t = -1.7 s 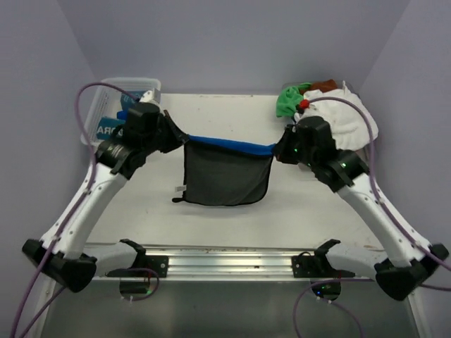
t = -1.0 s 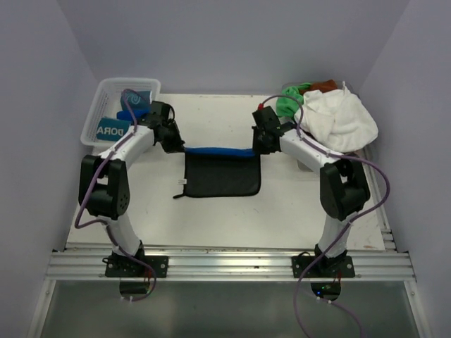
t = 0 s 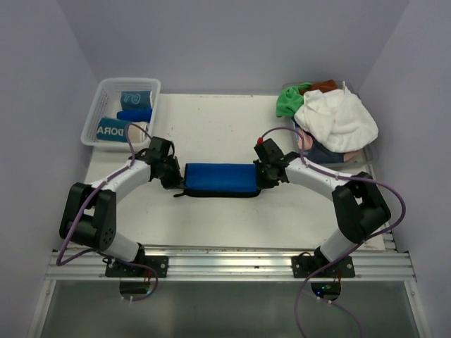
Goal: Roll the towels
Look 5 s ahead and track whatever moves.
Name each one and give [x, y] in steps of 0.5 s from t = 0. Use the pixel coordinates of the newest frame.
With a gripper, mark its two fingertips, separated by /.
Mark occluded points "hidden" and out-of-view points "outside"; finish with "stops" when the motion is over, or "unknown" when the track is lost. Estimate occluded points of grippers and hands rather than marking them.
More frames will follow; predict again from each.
blue and dark grey towel: [222, 180] [223, 180] [225, 180] [225, 181] [226, 184] [226, 187] [227, 188] [227, 185] stops
robot's left gripper: [185, 187]/[185, 187] [184, 190]/[186, 190] [184, 170]/[190, 168] [195, 166]/[198, 165] [194, 164]/[197, 163] [201, 171]/[204, 171] [204, 174]/[206, 173] [211, 151]/[214, 151] [213, 172]/[214, 172] [214, 172]/[214, 172] [208, 182]/[215, 182]
robot's right gripper: [258, 187]/[258, 187] [258, 189]/[258, 189] [258, 174]/[263, 174] [258, 170]/[260, 170] [261, 178]/[262, 178] [259, 182]/[260, 182] [257, 192]/[259, 192] [251, 201]/[254, 200] [241, 192]/[244, 192] [239, 197]/[241, 196] [243, 199]/[251, 198]

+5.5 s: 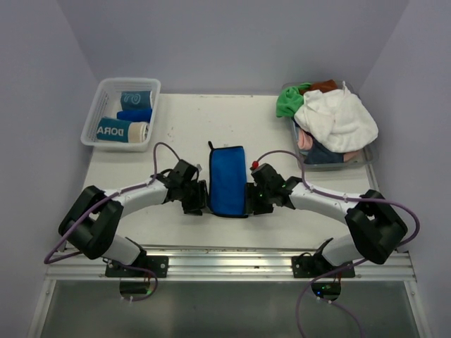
robot's left gripper: [203, 213]/[213, 211] [210, 213]/[213, 212] [211, 210]/[211, 210] [214, 194]/[214, 194] [206, 205]/[216, 201] [212, 205]/[222, 201] [214, 207]/[223, 203] [213, 211]/[223, 206] [214, 211]/[222, 207] [213, 211]/[218, 208] [219, 209]/[219, 209]
robot's right gripper: [243, 213]/[253, 212] [243, 215]/[247, 215] [246, 213]/[246, 213] [244, 196]/[244, 196] [249, 208]/[251, 208] [247, 209]/[254, 209] [245, 210]/[245, 210] [245, 209]/[245, 209] [247, 211]/[247, 211] [247, 212]/[247, 212] [245, 212]/[251, 213]

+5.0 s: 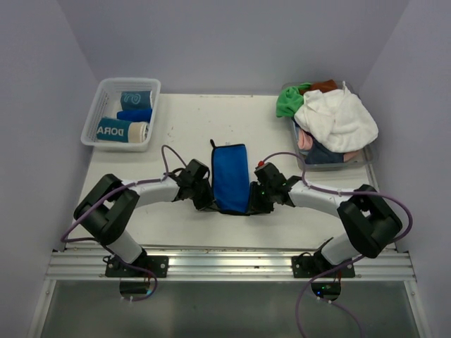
blue and dark grey towel: [230, 180] [230, 179] [230, 172] [230, 166] [229, 162] [228, 166] stops
robot's left gripper: [219, 209]/[219, 209] [216, 209]/[216, 209] [218, 203]/[218, 203] [219, 189]/[219, 189] [215, 179]/[215, 179] [200, 201]/[214, 196] [214, 189]/[214, 189] [213, 186]/[214, 185] [202, 201]/[212, 198] [210, 198]/[213, 197] [213, 197]/[215, 196]
robot's right gripper: [245, 212]/[251, 213] [249, 210]/[249, 210] [250, 198]/[250, 198] [251, 187]/[251, 187] [246, 177]/[246, 177] [242, 201]/[252, 201] [240, 188]/[241, 188] [245, 192]/[248, 192] [241, 202]/[250, 203] [241, 202]/[244, 203] [243, 202]/[243, 202]

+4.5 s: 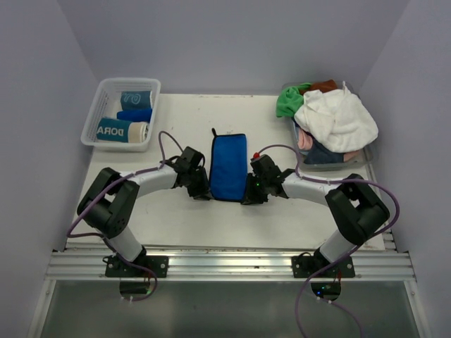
robot's left gripper: [210, 198]/[213, 197] [213, 197]/[215, 196] [214, 197]/[215, 196] [213, 193]/[213, 193] [216, 174]/[216, 174] [207, 192]/[217, 188] [210, 194]/[218, 190] [212, 194]/[222, 189] [220, 178]/[223, 177] [219, 185]/[224, 183] [209, 191]/[221, 187]
robot's right gripper: [242, 202]/[244, 203] [243, 202]/[243, 202] [243, 203]/[243, 203] [243, 194]/[243, 194] [243, 177]/[243, 177] [246, 192]/[253, 193] [245, 191]/[250, 192] [245, 193]/[250, 194] [245, 182]/[247, 182] [244, 188]/[246, 188] [242, 194]/[251, 195]

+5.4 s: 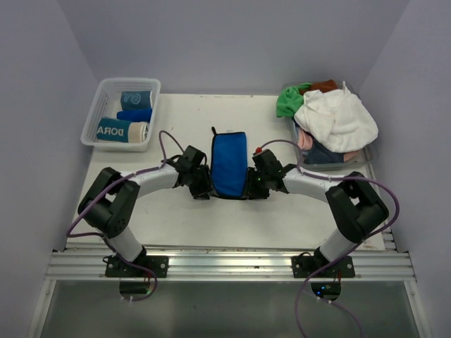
blue and dark grey towel: [230, 165] [230, 165] [229, 165] [228, 161] [229, 154] [230, 152] [230, 151] [230, 151] [230, 151] [230, 153] [231, 167]
robot's left gripper: [210, 197]/[218, 194] [215, 195]/[217, 194] [215, 195]/[215, 195] [214, 187]/[214, 187] [215, 173]/[215, 173] [217, 164]/[217, 164] [209, 163]/[217, 159] [220, 170]/[220, 170] [225, 160]/[225, 160] [219, 160]/[219, 160] [212, 175]/[212, 175]
robot's right gripper: [241, 196]/[249, 197] [243, 197]/[246, 197] [244, 195]/[244, 195] [242, 188]/[242, 188] [240, 175]/[240, 175] [240, 166]/[240, 166] [237, 163]/[242, 165] [244, 153]/[248, 154] [243, 158]/[246, 158] [240, 157]/[242, 157] [238, 185]/[239, 185]

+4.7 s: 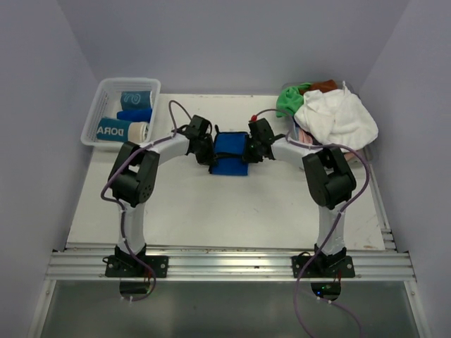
blue and dark grey towel: [230, 154] [232, 175] [232, 177] [232, 177] [232, 177] [231, 178] [230, 180] [230, 183] stops
robot's left gripper: [217, 165]/[217, 164] [209, 172]/[210, 172] [194, 161]/[195, 160] [191, 168]/[191, 168] [191, 179]/[200, 174] [201, 189]/[214, 182] [209, 186]/[212, 184] [210, 187]/[210, 186] [210, 187]/[210, 187] [199, 190]/[207, 183] [199, 184]/[204, 181]
robot's right gripper: [241, 162]/[243, 162] [242, 188]/[247, 188] [222, 193]/[232, 185] [223, 198]/[229, 192] [226, 195]/[226, 195] [226, 196]/[226, 196] [223, 198]/[223, 197] [212, 196]/[224, 187] [216, 197]/[217, 197] [216, 193]/[216, 193] [213, 189]/[213, 189]

